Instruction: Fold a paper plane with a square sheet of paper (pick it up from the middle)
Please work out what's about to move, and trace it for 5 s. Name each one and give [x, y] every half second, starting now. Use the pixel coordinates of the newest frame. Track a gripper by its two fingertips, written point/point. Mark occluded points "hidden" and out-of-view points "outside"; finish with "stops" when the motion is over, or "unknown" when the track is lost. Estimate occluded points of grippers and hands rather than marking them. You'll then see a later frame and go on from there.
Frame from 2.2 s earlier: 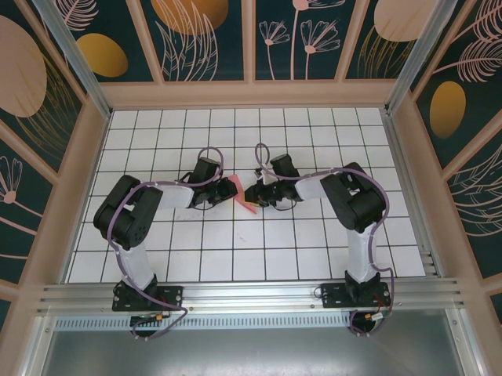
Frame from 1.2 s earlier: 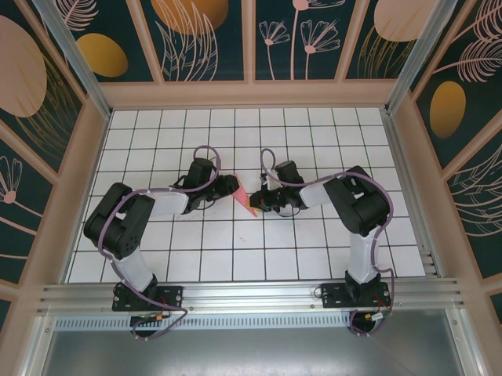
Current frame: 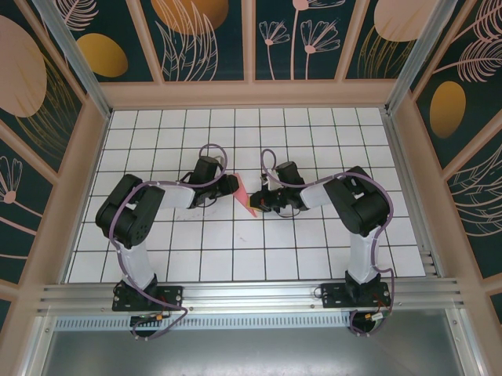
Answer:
robot's left gripper: [230, 185]/[236, 183] [230, 183]/[237, 182] [227, 177]/[233, 176] [209, 165]/[216, 163] [228, 183]/[232, 182] [233, 191]/[235, 191] [234, 186]/[237, 185] [234, 184]/[238, 183] stops
robot's right gripper: [249, 206]/[249, 206] [249, 206]/[249, 206] [249, 207]/[249, 207] [249, 207]/[249, 207] [249, 207]/[249, 207] [249, 206]/[250, 207] [252, 207]/[253, 207] [253, 209]/[255, 209] [256, 210]/[256, 210] stops

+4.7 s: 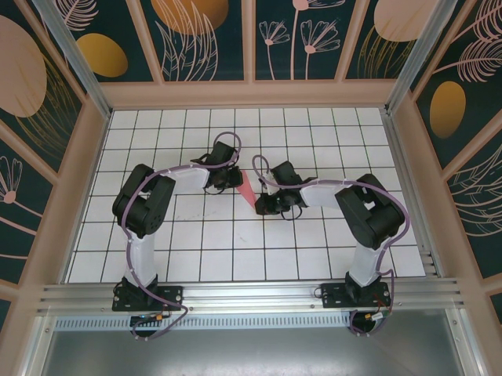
robot's left gripper: [235, 181]/[238, 181] [235, 180]/[239, 180] [234, 172]/[240, 171] [241, 189]/[244, 188] [246, 192]/[249, 192] stops
robot's right gripper: [257, 211]/[259, 211] [258, 207]/[258, 207] [256, 213]/[256, 213] [259, 211]/[260, 211] [259, 213]/[260, 213] [259, 213]/[260, 213] [259, 212]/[260, 213] [252, 199]/[254, 199] [252, 207]/[253, 207] [254, 209]/[254, 209] [262, 218]/[263, 218]

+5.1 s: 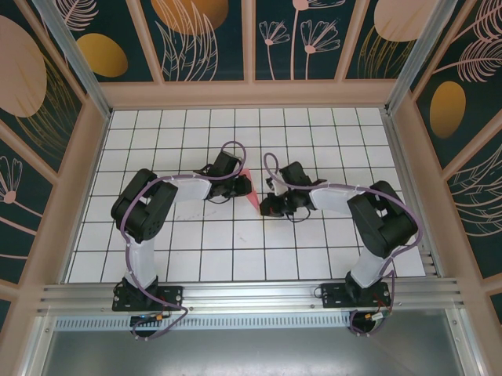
robot's left gripper: [246, 189]/[248, 188] [246, 189]/[248, 188] [246, 188]/[249, 188] [243, 189]/[247, 188] [250, 196]/[252, 196] [250, 199]/[252, 198] [250, 198]/[252, 198] [249, 191]/[252, 191] stops
robot's right gripper: [260, 213]/[261, 213] [254, 201]/[255, 201] [256, 206]/[256, 206] [257, 207]/[257, 207] [257, 208]/[257, 208] [257, 207]/[257, 207] [255, 211]/[256, 211] [257, 212]/[258, 212] [254, 199]/[254, 199] stops

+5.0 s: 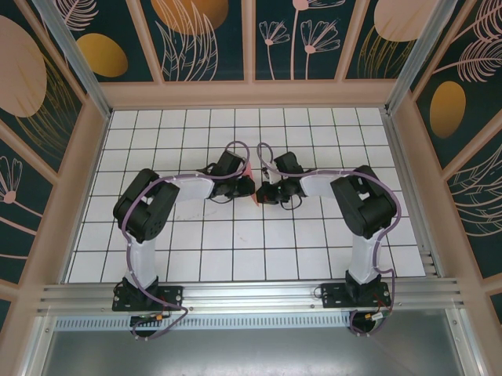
pink folded paper plane: [248, 181] [245, 175] [243, 175] [243, 174] [242, 174] [242, 175] [242, 175] [242, 175] [252, 188] [258, 197] [258, 197]
robot's left gripper: [249, 189]/[252, 189] [243, 185]/[246, 184] [239, 178]/[243, 177] [225, 168]/[235, 165] [210, 160]/[227, 155] [226, 163]/[239, 161] [226, 169]/[233, 167] [217, 167]/[223, 164] [224, 178]/[229, 176] [244, 189]/[246, 188] [248, 190]/[251, 189]
robot's right gripper: [257, 201]/[258, 201] [253, 199]/[253, 199] [252, 198]/[253, 198] [252, 198]/[252, 198] [257, 184]/[267, 184] [284, 176]/[298, 179] [247, 181]/[250, 181] [239, 175]/[240, 176] [248, 189]/[249, 189] [252, 198]/[253, 198] [253, 198]/[253, 198]

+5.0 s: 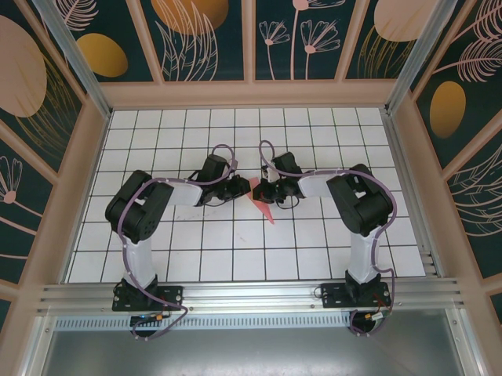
robot's left gripper: [248, 190]/[251, 189] [248, 187]/[250, 186] [238, 176]/[242, 175] [228, 169]/[235, 167] [242, 183]/[257, 178] [248, 190]/[268, 187] [246, 196]/[256, 194] [242, 199]/[252, 197] [246, 201]/[247, 201] [250, 194]/[251, 194] [253, 187]/[253, 187]
robot's right gripper: [253, 198]/[253, 198] [255, 199]/[255, 199] [258, 200]/[258, 200] [256, 190]/[262, 192] [287, 174]/[302, 179] [292, 178]/[307, 183] [292, 178]/[306, 183] [291, 180]/[305, 185] [290, 180]/[304, 185] [289, 179]/[302, 184] [282, 176]/[295, 181]

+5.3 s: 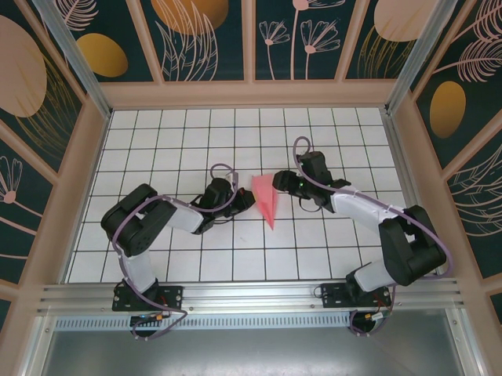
pink folded paper plane: [265, 197] [263, 198] [263, 199] [263, 200] [262, 200] [261, 200] [260, 201] [258, 199] [261, 180] [263, 166] [261, 163]
robot's left gripper: [255, 197]/[255, 197] [253, 199]/[253, 199] [253, 199]/[253, 199] [253, 199]/[253, 199] [253, 199]/[253, 199] [251, 201]/[251, 201] [248, 203]/[249, 202] [230, 200]/[240, 194] [193, 194]/[214, 182] [185, 195]/[208, 183] [185, 198]/[208, 186]
robot's right gripper: [276, 181]/[289, 185] [266, 195]/[273, 196] [263, 199]/[272, 200] [260, 206]/[273, 207] [259, 209]/[271, 210] [263, 209]/[270, 210] [259, 211]/[266, 211] [261, 209]/[263, 209] [265, 182]/[266, 182] [266, 171]/[267, 171] [262, 169]/[266, 169]

